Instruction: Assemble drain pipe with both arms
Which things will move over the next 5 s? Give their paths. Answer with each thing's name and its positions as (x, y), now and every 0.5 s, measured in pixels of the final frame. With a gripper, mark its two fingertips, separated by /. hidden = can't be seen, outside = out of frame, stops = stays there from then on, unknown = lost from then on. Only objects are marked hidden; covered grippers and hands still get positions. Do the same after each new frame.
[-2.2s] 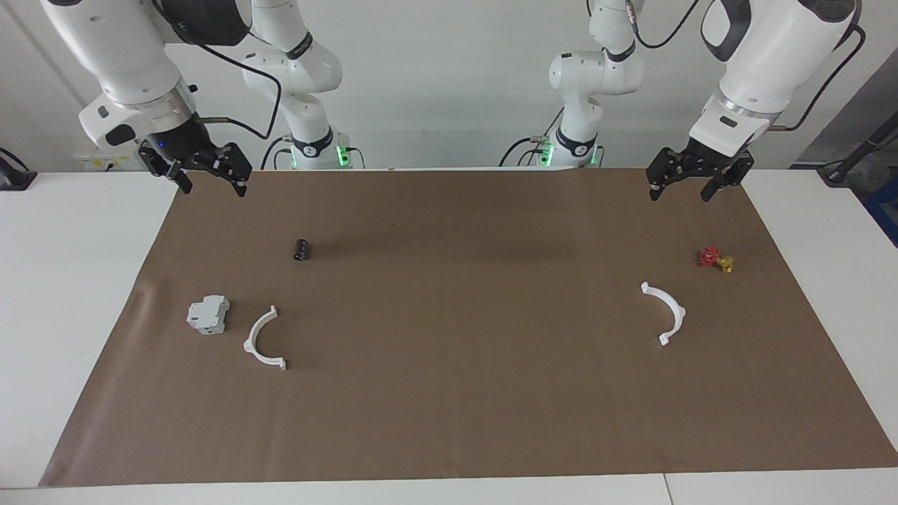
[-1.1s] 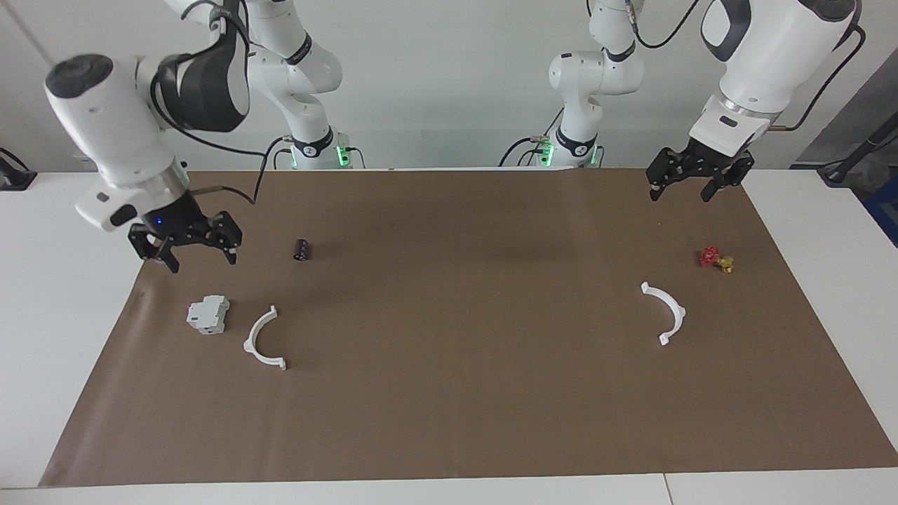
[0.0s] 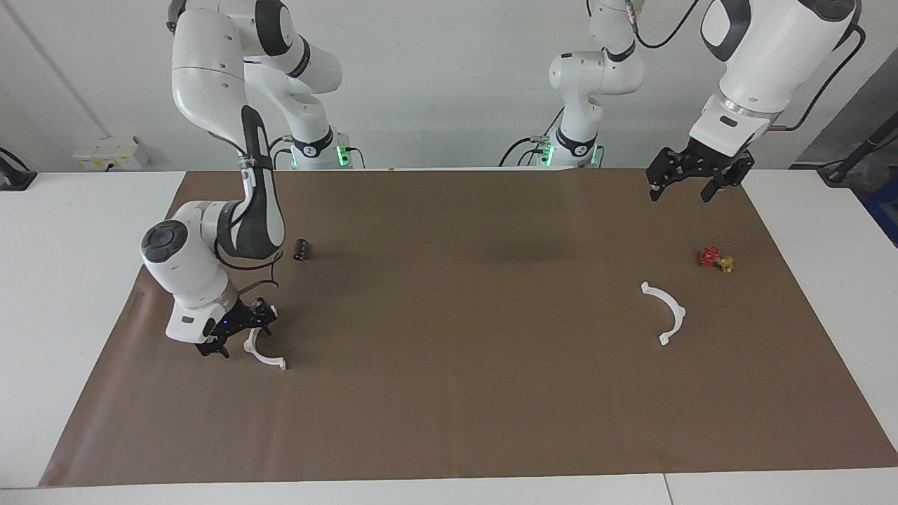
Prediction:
white half-ring pipe clamp: (262, 338) (265, 337) (303, 326) (378, 305) (445, 286) (452, 288) stops
robot's right gripper: (227, 354)/(266, 334) (243, 351)/(261, 342) (270, 342)/(279, 339) (372, 306)/(381, 306) (429, 286)/(437, 286) (436, 290)/(444, 290) (435, 294)/(443, 294) (434, 295)/(442, 294) (434, 295)/(442, 294) (433, 296)/(445, 296) (402, 280)/(443, 280)

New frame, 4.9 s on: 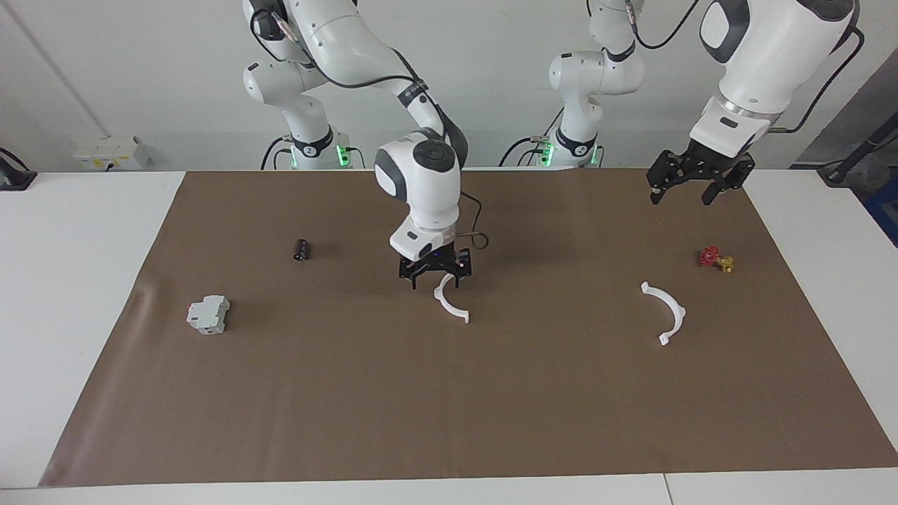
robot's left gripper: (660, 199)/(708, 199) (654, 229)/(699, 228) (650, 264)/(691, 262) (664, 284)/(703, 281) (655, 296)/(691, 293) (655, 302)/(686, 291) (656, 305)/(685, 292) (658, 306)/(686, 292) (657, 306)/(686, 292) (660, 306)/(674, 298) (660, 305)/(662, 304)
robot's right gripper: (418, 288)/(454, 287) (286, 245)/(335, 249) (189, 201)/(241, 208) (179, 196)/(229, 201) (186, 192)/(237, 196) stops

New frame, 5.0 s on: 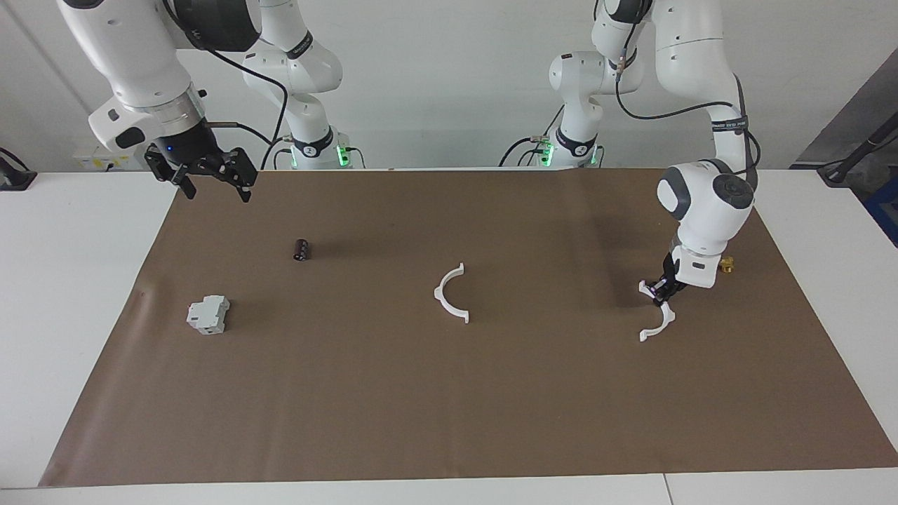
white half-ring pipe clamp: (658, 311) (600, 317) (538, 310) (498, 306) (494, 303) (498, 297) (494, 296) (489, 294) stops
robot's left gripper: (661, 304)/(663, 303) (604, 310)/(606, 308) (537, 298)/(539, 297) (498, 298)/(500, 296) (495, 295)/(497, 293) (500, 286)/(502, 284) (500, 285)/(502, 283) (492, 286)/(494, 284) (486, 284)/(487, 282) stops

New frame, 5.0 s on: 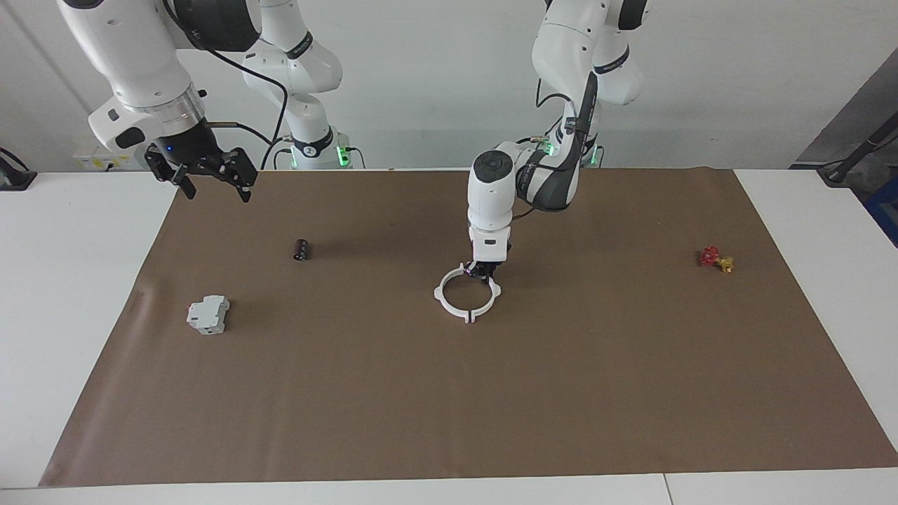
robot's left gripper: (485, 282)/(487, 281) (482, 281)/(484, 279) (482, 281)/(484, 279) (473, 287)/(493, 271) (473, 289)/(499, 268) (504, 286)/(535, 266) (594, 263)/(633, 249) (657, 245)/(700, 237) (666, 242)/(713, 239) (676, 232)/(723, 229) (676, 174)/(727, 173)

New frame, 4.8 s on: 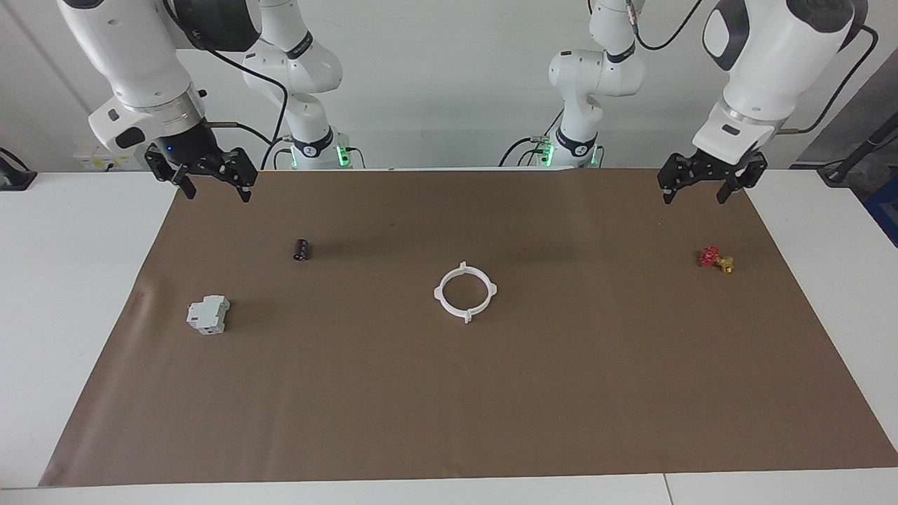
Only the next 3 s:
robot's left gripper: (673, 199)/(723, 198) (673, 181)/(724, 182) (658, 201)/(707, 204) (659, 193)/(708, 196) (660, 196)/(709, 199) (658, 204)/(707, 208) (661, 208)/(711, 211)

